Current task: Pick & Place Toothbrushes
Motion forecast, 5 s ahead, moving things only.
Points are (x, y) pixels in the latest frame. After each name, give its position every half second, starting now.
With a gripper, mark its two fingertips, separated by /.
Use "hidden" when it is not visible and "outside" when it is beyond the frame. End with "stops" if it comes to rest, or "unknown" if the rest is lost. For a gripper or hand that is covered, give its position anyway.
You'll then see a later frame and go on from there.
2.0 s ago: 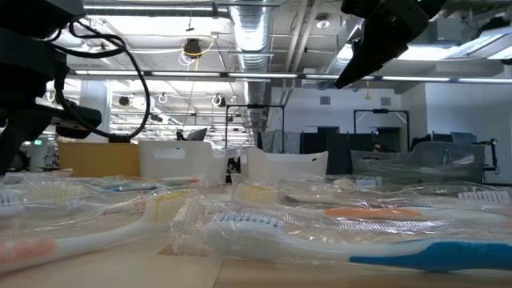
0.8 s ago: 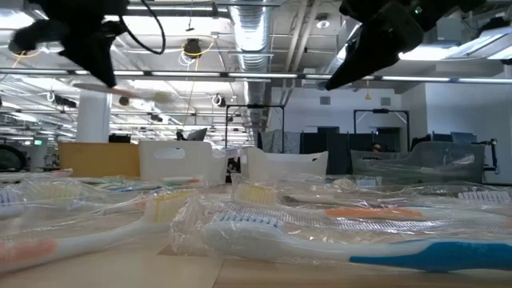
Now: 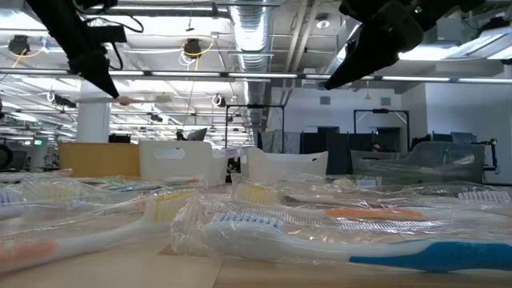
wrapped orange toothbrush: (124, 100) (126, 120) (122, 133) (120, 137) hidden hidden hidden hidden hidden hidden hidden
robot's left gripper: (117, 97)/(117, 97) (119, 117)/(119, 117) (117, 126)/(117, 126) (115, 136)/(115, 136) (114, 140)/(114, 140) (112, 147)/(112, 147) (111, 147)/(113, 148) (120, 130)/(123, 130) (137, 106)/(131, 103) (140, 101)/(132, 96) (77, 115)/(79, 112)
robot's right gripper: (329, 85)/(325, 87) (329, 85)/(325, 88) (335, 96)/(330, 98) (332, 93)/(327, 95) (332, 93)/(327, 95) (331, 92)/(327, 94) (331, 92)/(327, 94) (331, 91)/(326, 93) (324, 83)/(320, 86) stops

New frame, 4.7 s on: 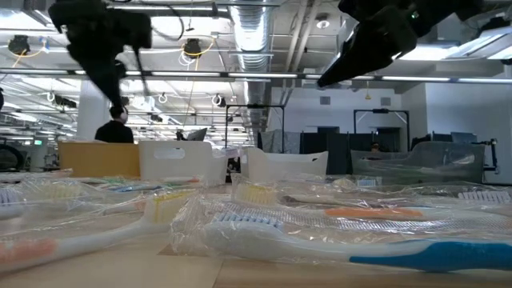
wrapped orange toothbrush: (24, 177) (24, 177) (24, 177) (24, 177) (21, 178) (15, 179) (47, 161) (87, 136) (118, 109) (142, 81) (158, 65)
wrapped orange toothbrush: (11, 180) (11, 180) (11, 180) (11, 180) (10, 181) (7, 181) (19, 165) (47, 152) (79, 136) (110, 117) (131, 107)
robot's left gripper: (120, 108)/(116, 102) (64, 115)/(65, 111) (23, 144)/(25, 145) (5, 167)/(7, 167) outside outside (57, 168)/(57, 168) (117, 129)/(117, 129) (164, 85)/(164, 85) (187, 31)/(187, 30) (178, 50)/(177, 49)
robot's right gripper: (321, 82)/(318, 84) (322, 83)/(318, 85) (321, 82)/(317, 84) (321, 82)/(317, 84) (321, 82)/(317, 84) (321, 82)/(317, 84) (321, 82)/(317, 84) (321, 82)/(317, 84) (321, 83)/(317, 84) (311, 66)/(310, 72) (311, 65)/(309, 72)

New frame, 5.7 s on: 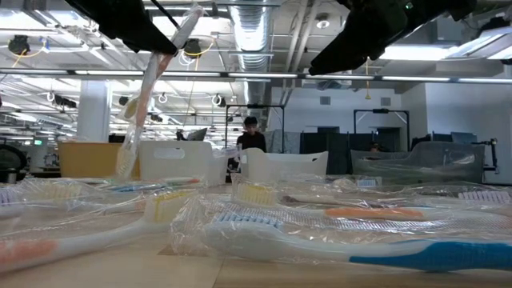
wrapped orange toothbrush: (162, 64) (164, 64) (169, 65) (155, 68) (142, 71) (128, 74) (109, 99) (102, 113) (103, 120) (104, 134) hidden
wrapped orange toothbrush: (142, 112) (144, 117) (145, 124) (141, 145) (138, 166) (134, 187) stops
robot's left gripper: (176, 53)/(175, 52) (176, 53)/(175, 52) (176, 53)/(175, 51) (176, 52)/(176, 52) (164, 33)/(164, 33) (138, 67)/(138, 67) (121, 92)/(121, 92) (111, 109)/(111, 110) (118, 110)/(118, 110) (118, 130)/(118, 130) (116, 143)/(116, 143)

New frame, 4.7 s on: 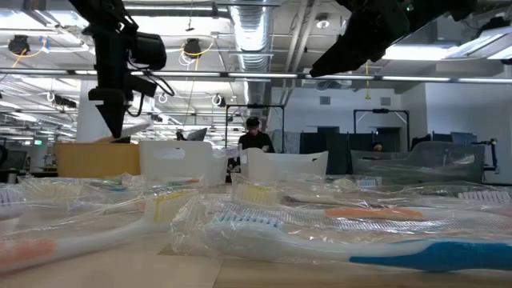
robot's left gripper: (118, 137)/(117, 137) (117, 143)/(117, 143) (118, 143)/(117, 144) (124, 128)/(124, 129) (160, 76)/(159, 71) (172, 65)/(164, 54) (186, 54)/(173, 40) (161, 19)/outside (152, 5)/outside (156, 3)/outside (158, 2)/outside
robot's right gripper: (313, 69)/(310, 74) (313, 69)/(310, 74) (313, 69)/(310, 74) (314, 70)/(311, 76) (305, 69)/(304, 75) (305, 136)/(309, 130) (326, 152)/(333, 147) (330, 174)/(337, 167) (332, 182)/(338, 175) (334, 183)/(341, 177) (335, 183)/(342, 178)

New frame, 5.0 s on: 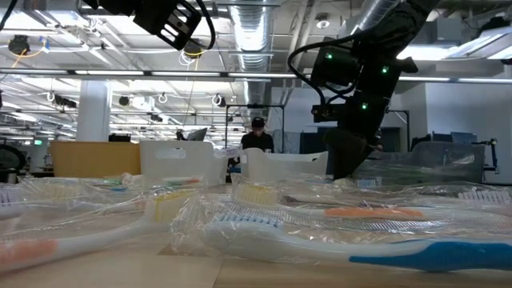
wrapped blue toothbrush: (331, 184) (331, 184) (330, 184) (327, 177) (318, 146) (307, 126) (298, 136) (290, 147) (283, 149) (283, 150) (284, 155)
robot's left gripper: (158, 2)/outside outside outside (156, 17)/outside stops
robot's right gripper: (335, 183)/(342, 178) (339, 187)/(344, 183) (341, 196)/(343, 194) (337, 187)/(338, 187) (337, 151)/(337, 151) (320, 123)/(320, 123) (302, 131)/(302, 131) (296, 150)/(296, 150) (293, 151)/(293, 151) (292, 153)/(292, 152) (287, 151)/(288, 146)

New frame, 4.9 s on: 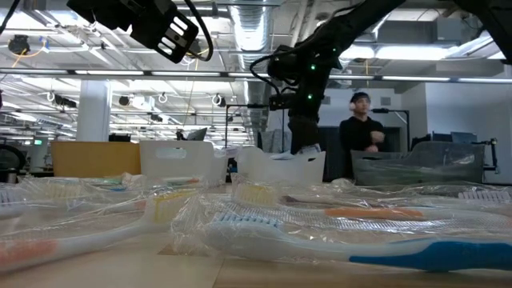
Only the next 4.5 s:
wrapped orange toothbrush: (134, 187) (134, 187) (134, 187) (134, 187) (134, 187) (134, 187) (134, 187) (135, 187) (138, 173) (141, 154)
robot's left gripper: (156, 18)/outside (155, 19)/outside (154, 21)/outside (154, 21)/outside (134, 69)/(100, 56) (160, 136)/(139, 137) (151, 163)/(127, 165) (143, 192)/(123, 192) (136, 193)/(134, 193) (163, 142)/(162, 142)
robot's right gripper: (290, 153)/(291, 150) (290, 139)/(290, 134) (332, 123)/(330, 121) (354, 103)/(348, 103) (346, 75)/(338, 77) (331, 57)/(323, 60) (319, 51)/(311, 56) (312, 48)/(304, 53) (307, 46)/(300, 51) (324, 43)/(314, 48)

